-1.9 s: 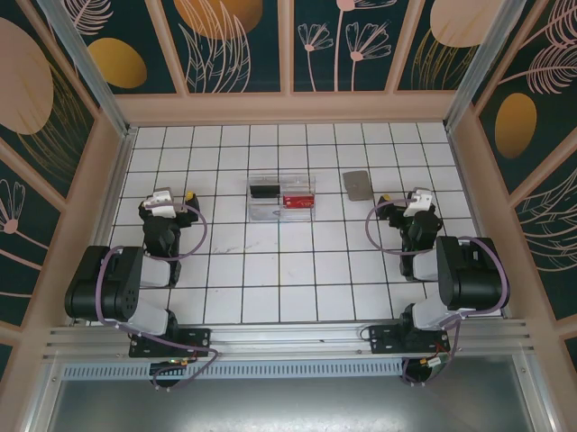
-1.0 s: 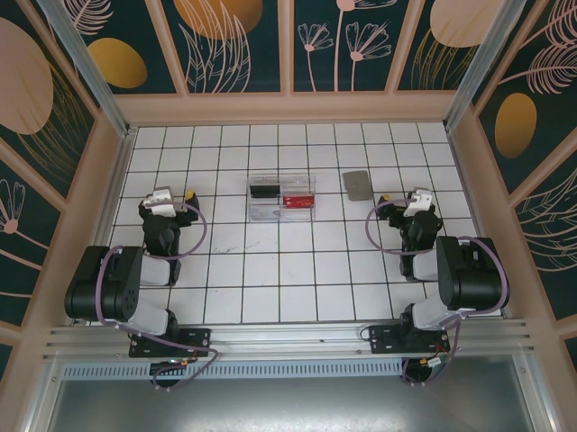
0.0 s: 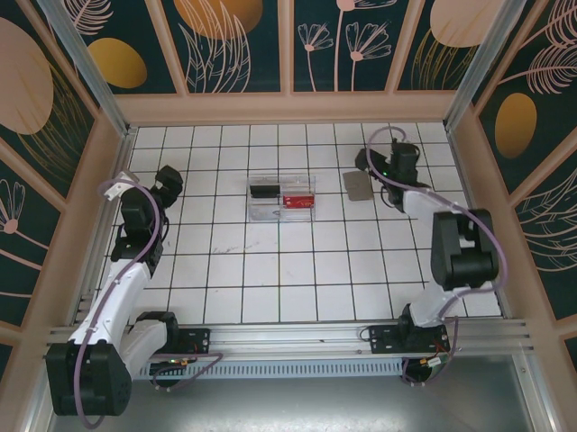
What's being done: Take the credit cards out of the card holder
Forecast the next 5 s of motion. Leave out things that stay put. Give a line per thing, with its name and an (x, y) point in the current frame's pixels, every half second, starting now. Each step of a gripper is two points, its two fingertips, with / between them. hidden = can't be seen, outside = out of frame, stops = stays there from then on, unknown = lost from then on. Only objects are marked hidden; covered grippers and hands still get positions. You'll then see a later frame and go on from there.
grey card holder: (358, 185) (356, 187) (354, 193) (349, 217) (346, 233) (341, 244) (331, 253) (321, 252) (309, 252) (299, 252) (300, 253)
robot's left gripper: (147, 192)/(167, 170) (165, 200)/(184, 179) (170, 201)/(189, 181) (179, 200)/(199, 183) (202, 204)/(225, 190) (219, 207)/(244, 198) (221, 210)/(246, 201) (221, 210)/(247, 202) (225, 211)/(248, 204) (256, 225)/(272, 224) (283, 242)/(296, 245)
robot's right gripper: (364, 155)/(388, 168) (350, 157)/(373, 167) (336, 171)/(356, 176) (332, 200)/(350, 204) (331, 220)/(352, 224) (330, 226)/(351, 230) (326, 235)/(348, 238) (311, 252)/(331, 254) (295, 251)/(316, 253) (313, 243)/(334, 245) (326, 245)/(346, 247)

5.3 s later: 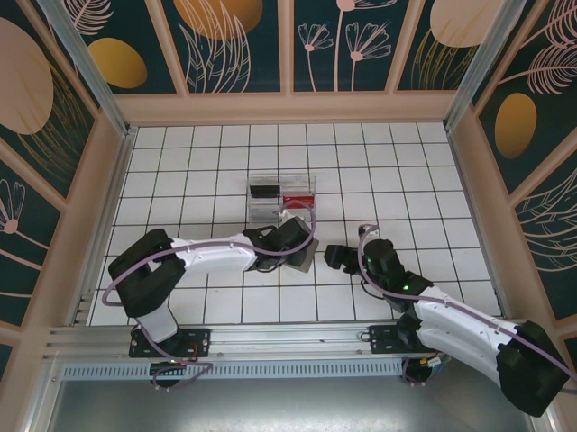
robot's left gripper: (289, 246)/(300, 249) (289, 245)/(301, 248) (295, 244)/(295, 244) (291, 241)/(291, 241) (292, 238)/(293, 238) (294, 238)/(294, 238) (296, 233)/(297, 234) (275, 241)/(276, 241) (269, 244)/(269, 244) (269, 244)/(269, 244) (264, 246)/(264, 246)
robot's right gripper: (328, 248)/(348, 250) (328, 248)/(349, 250) (324, 251)/(341, 253) (313, 252)/(329, 253) (308, 250)/(324, 251) (303, 246)/(319, 248) (304, 247)/(317, 248) (310, 247)/(320, 249) (318, 253)/(322, 254) (315, 256)/(318, 257) (318, 248)/(318, 248)

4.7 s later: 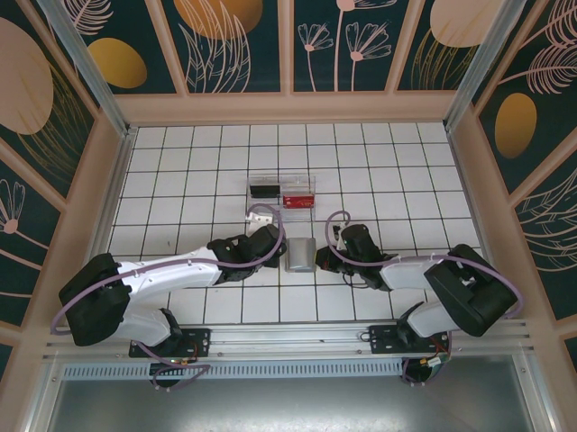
robot's left gripper: (268, 244)/(269, 244) (260, 249)/(261, 249) (256, 252)/(263, 252) (248, 244)/(268, 243) (268, 250)/(280, 249) (271, 253)/(284, 252) stops
robot's right gripper: (316, 257)/(316, 257) (315, 243)/(315, 243) (301, 244)/(301, 244) (315, 250)/(315, 250) (319, 256)/(319, 256) stops

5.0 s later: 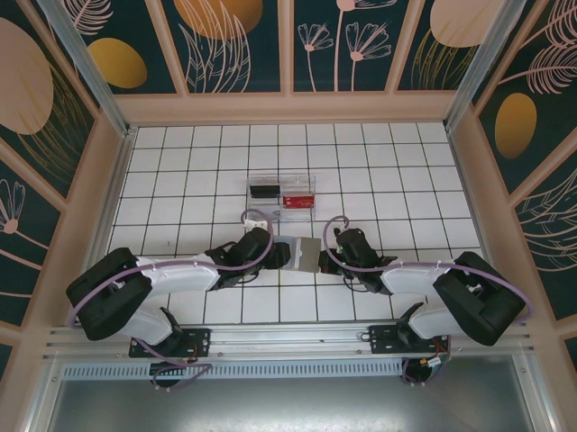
robot's left gripper: (270, 250)/(286, 249) (271, 251)/(287, 250) (274, 252)/(289, 252) (278, 251)/(294, 250) (287, 251)/(302, 252) (282, 242)/(297, 242) (273, 248)/(287, 248) (271, 250)/(285, 250) (272, 251)/(286, 251) (280, 252)/(294, 252) (273, 248)/(289, 247)

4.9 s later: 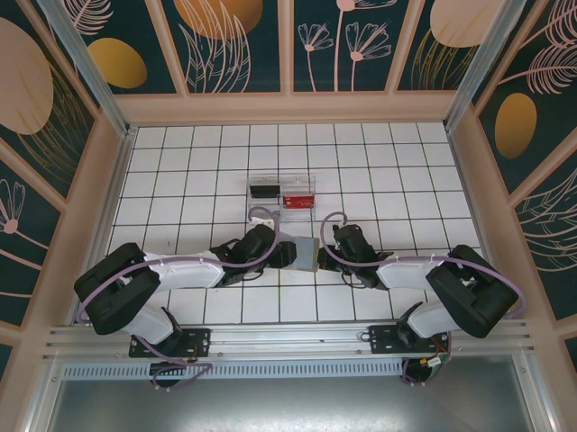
robot's left gripper: (278, 249)/(293, 249) (269, 251)/(285, 250) (276, 251)/(292, 251) (285, 252)/(300, 252) (296, 247)/(310, 248) (275, 239)/(282, 239) (271, 245)/(273, 245) (273, 249)/(275, 249) stops
robot's right gripper: (320, 255)/(320, 255) (320, 254)/(320, 254) (320, 254)/(320, 255) (320, 254)/(320, 254) (322, 250)/(322, 250) (315, 244)/(319, 245) (300, 245)/(302, 246) (294, 248)/(297, 249) (289, 249)/(292, 250) stops

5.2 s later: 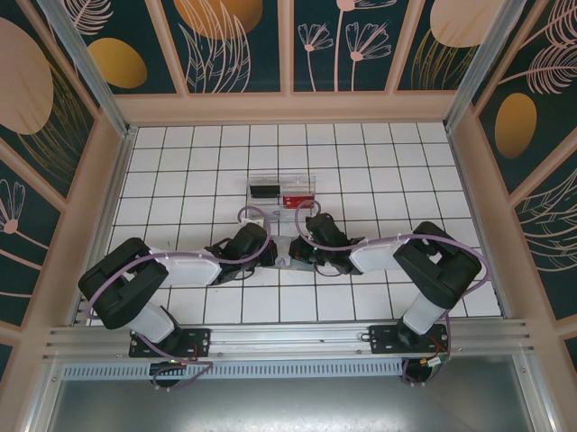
robot's right gripper: (291, 250)/(291, 250) (297, 250)/(297, 250) (293, 250)/(296, 251) (302, 250)/(302, 250) (304, 246)/(308, 247) (293, 248)/(298, 250) (288, 249)/(293, 250) (285, 250)/(290, 251) (288, 250)/(288, 250) (299, 250)/(299, 250) (304, 248)/(304, 249)

